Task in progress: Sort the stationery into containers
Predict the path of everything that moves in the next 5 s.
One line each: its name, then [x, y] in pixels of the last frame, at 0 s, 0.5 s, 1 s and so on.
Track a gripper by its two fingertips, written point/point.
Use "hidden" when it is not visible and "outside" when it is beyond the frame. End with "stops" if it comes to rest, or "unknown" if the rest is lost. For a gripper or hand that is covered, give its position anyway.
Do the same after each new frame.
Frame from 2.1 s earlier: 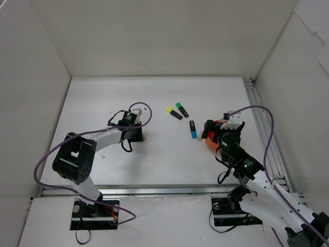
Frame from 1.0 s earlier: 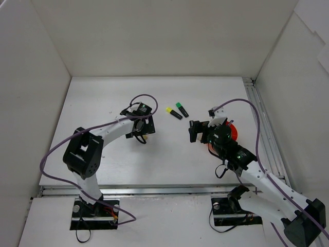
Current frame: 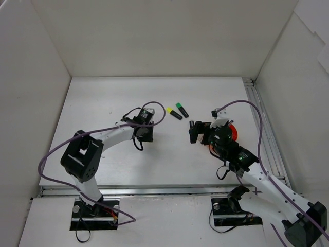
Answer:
small yellow eraser: hidden [169, 143] hidden hidden hidden [209, 134] hidden hidden [227, 143] hidden hidden
robot's left gripper: [150, 141]/[152, 141] [163, 143]/[165, 145] [168, 144]/[170, 146] [166, 142]/[169, 144] [164, 140]/[170, 145] [148, 134]/[165, 145] [128, 138]/[146, 142] [129, 139]/[147, 143] [130, 139]/[148, 143] [131, 139]/[149, 144] [128, 141]/[146, 145]
robot's right gripper: [190, 130]/[208, 128] [172, 138]/[187, 135] [166, 140]/[179, 138] [167, 140]/[171, 139] [168, 139]/[169, 138] [206, 130]/[208, 130] [237, 141]/[239, 142] [230, 138]/[232, 139] [226, 134]/[234, 138] [209, 131]/[229, 133] [170, 129]/[189, 126]

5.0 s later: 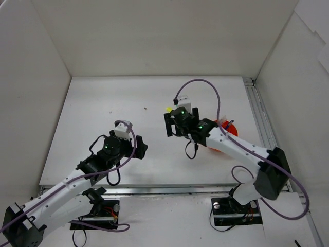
robot's left gripper: [129, 141]/[146, 145] [124, 146]/[141, 150] [124, 148]/[142, 151] [124, 149]/[142, 152] [125, 149]/[142, 153] [126, 150]/[143, 153] [126, 149]/[144, 153] [126, 149]/[144, 153] [127, 149]/[144, 153] [130, 149]/[146, 154] [130, 148]/[146, 153]
robot's right gripper: [170, 129]/[190, 125] [181, 126]/[198, 131] [188, 126]/[203, 134] [190, 129]/[205, 137] [188, 130]/[199, 134] [184, 131]/[196, 134] [184, 132]/[195, 135] [188, 136]/[191, 136] [191, 126]/[194, 126] [237, 131]/[240, 133] [234, 143]/[237, 145]

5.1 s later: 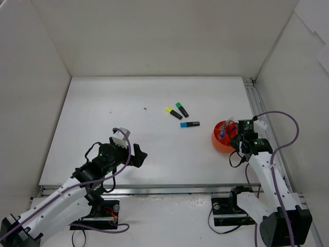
blue-capped highlighter: [190, 124] [190, 124] [190, 124] [190, 124] [190, 124] [190, 125] [187, 129] [186, 125] [230, 111] hidden hidden
robot's left gripper: [130, 148]/[146, 153] [129, 148]/[146, 153] [129, 148]/[146, 153] [128, 148]/[145, 153] [123, 144]/[141, 148] [122, 145]/[141, 148] [122, 145]/[140, 148] [121, 145]/[139, 148] [127, 144]/[145, 149] [129, 143]/[147, 147] [129, 143]/[147, 147]
robot's right gripper: [233, 143]/[236, 145] [230, 140]/[233, 143] [229, 132]/[239, 141] [194, 117]/[214, 114] [184, 136]/[194, 124] [185, 134]/[192, 121] [181, 134]/[185, 127] [179, 129]/[182, 126] [228, 106]/[234, 107] [258, 120]/[263, 123] [247, 116]/[252, 119]

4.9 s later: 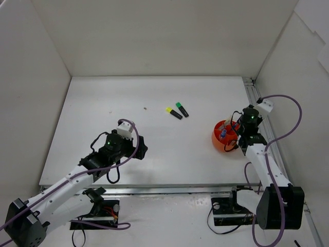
green-capped highlighter: [182, 110] [182, 110] [182, 110] [182, 110] [182, 110] [182, 110] [182, 110] [189, 112] [231, 109] hidden hidden
yellow-capped highlighter: [174, 113] [174, 113] [174, 113] [174, 113] [174, 113] [174, 115] [172, 118] stops
robot's left gripper: [129, 143]/[147, 147] [130, 144]/[147, 148] [130, 144]/[147, 148] [130, 142]/[147, 147] [122, 146]/[140, 147] [117, 148]/[135, 147] [116, 148]/[134, 147] [116, 147]/[134, 146] [116, 145]/[135, 144] [120, 144]/[138, 144] [119, 144]/[137, 144]
robot's right gripper: [248, 116]/[252, 119] [245, 121]/[250, 124] [244, 121]/[251, 125] [239, 114]/[257, 123] [185, 91]/[205, 86] [170, 106]/[185, 101] [179, 109]/[183, 108] [173, 107]/[177, 106] [231, 91]/[237, 92] [251, 114]/[256, 117] [244, 119]/[249, 122]

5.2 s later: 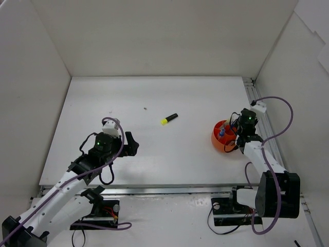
yellow-capped highlighter: [170, 119] [170, 119] [170, 119] [170, 119] [169, 121] [169, 123] [184, 114] [199, 105] hidden hidden hidden
robot's left gripper: [119, 144]/[137, 144] [120, 144]/[138, 144] [120, 144]/[138, 144] [114, 146]/[133, 146] [111, 148]/[130, 147] [111, 148]/[130, 147] [110, 149]/[129, 147] [112, 149]/[131, 148] [114, 146]/[132, 146] [115, 146]/[133, 146] [117, 146]/[135, 146]
robot's right gripper: [242, 120]/[246, 122] [237, 118]/[246, 122] [212, 107]/[233, 104] [174, 127]/[179, 111] [170, 129]/[171, 115] [168, 127]/[168, 122] [166, 130]/[166, 126] [198, 103]/[204, 102] [244, 118]/[250, 121] [242, 122]/[246, 125] [239, 126]/[244, 128]

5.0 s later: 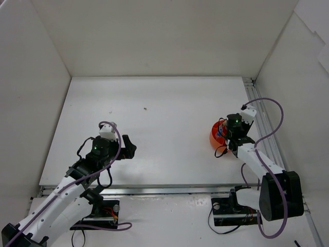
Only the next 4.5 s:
white eraser: hidden hidden hidden [229, 143] [228, 143] [226, 144] [220, 142] [218, 141] stops
green-capped highlighter: hidden hidden hidden [235, 129] [236, 130] [236, 132] hidden hidden hidden [233, 142]
yellow-capped highlighter: hidden hidden hidden [238, 133] [238, 134] [238, 136] hidden hidden [230, 138] [230, 138]
robot's left gripper: [117, 146]/[135, 146] [118, 146]/[136, 146] [119, 147]/[137, 147] [119, 147]/[136, 147] [118, 147]/[136, 147] [119, 147]/[136, 147] [119, 147]/[137, 147] [119, 146]/[137, 147] [119, 146]/[137, 146] [107, 139]/[126, 138]
robot's right gripper: [239, 126]/[244, 128] [235, 125]/[243, 129] [235, 123]/[252, 132] [242, 113]/[259, 124] [241, 119]/[253, 128] [245, 122]/[249, 125] [236, 127]/[240, 129] [228, 125]/[241, 130] [231, 114]/[251, 123] [227, 120]/[248, 126]

